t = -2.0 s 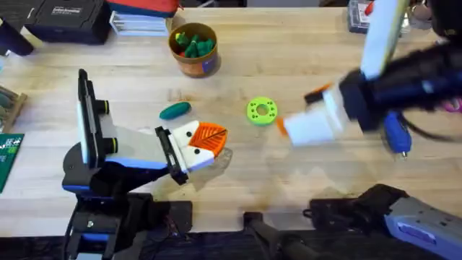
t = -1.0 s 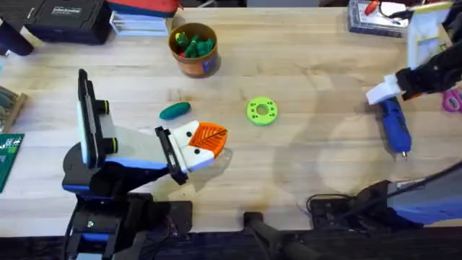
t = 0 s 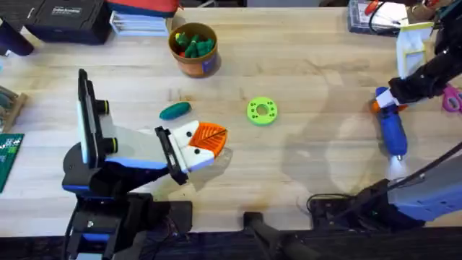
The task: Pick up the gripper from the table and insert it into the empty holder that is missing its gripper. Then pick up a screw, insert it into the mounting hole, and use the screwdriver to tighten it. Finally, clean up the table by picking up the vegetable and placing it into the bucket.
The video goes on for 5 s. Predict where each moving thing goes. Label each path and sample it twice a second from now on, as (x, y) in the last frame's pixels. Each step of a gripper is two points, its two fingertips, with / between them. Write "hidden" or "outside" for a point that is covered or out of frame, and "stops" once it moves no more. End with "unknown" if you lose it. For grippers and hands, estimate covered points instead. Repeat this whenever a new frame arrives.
blue electric screwdriver: (391, 123) (359, 93) (326, 63) (293, 32) (213, 51) (180, 61) (178, 60) (179, 60) (180, 63) (181, 65) (182, 66)
robot's right gripper: (380, 110)/(380, 110) (421, 79)/(421, 79) (419, 37)/(419, 37) outside (162, 30)/(162, 30) (159, 45)/(159, 45) (156, 39)/(156, 39) (159, 44)/(159, 44) (159, 43)/(159, 43) (162, 49)/(162, 49) (162, 50)/(162, 50)

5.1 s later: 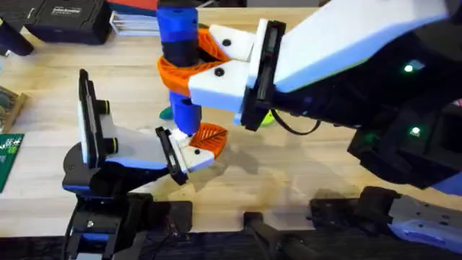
blue electric screwdriver: (182, 66) (182, 67) (218, 62) (279, 54) (318, 70) (319, 81) stops
robot's left gripper: (225, 133)/(225, 133) (225, 133)/(225, 133) (225, 133)/(225, 133) (225, 133)/(225, 133) (225, 133)/(225, 133) (225, 133)/(225, 133) (225, 133)/(225, 133) (212, 110)/(234, 145) (162, 77)/(202, 93) (141, 86)/(178, 91) (159, 102)/(187, 114)
robot's right gripper: (162, 50)/(162, 50) (162, 51)/(162, 51) (162, 28)/(162, 28) (231, 34)/(231, 34) (304, 57)/(304, 57) (298, 89)/(303, 69) (302, 92)/(323, 66) (292, 47)/(325, 20) (282, 46)/(313, 23) (280, 48)/(310, 25) (279, 49)/(309, 27)

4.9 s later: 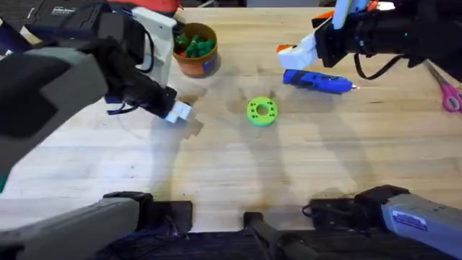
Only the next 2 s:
green toy cucumber: hidden (176, 111) (178, 45) (183, 26) (188, 33)
robot's left gripper: (156, 99)/(185, 111) (177, 108)/(177, 108) (176, 43)/(176, 43) (186, 13)/(186, 13) (184, 17)/(193, 16)

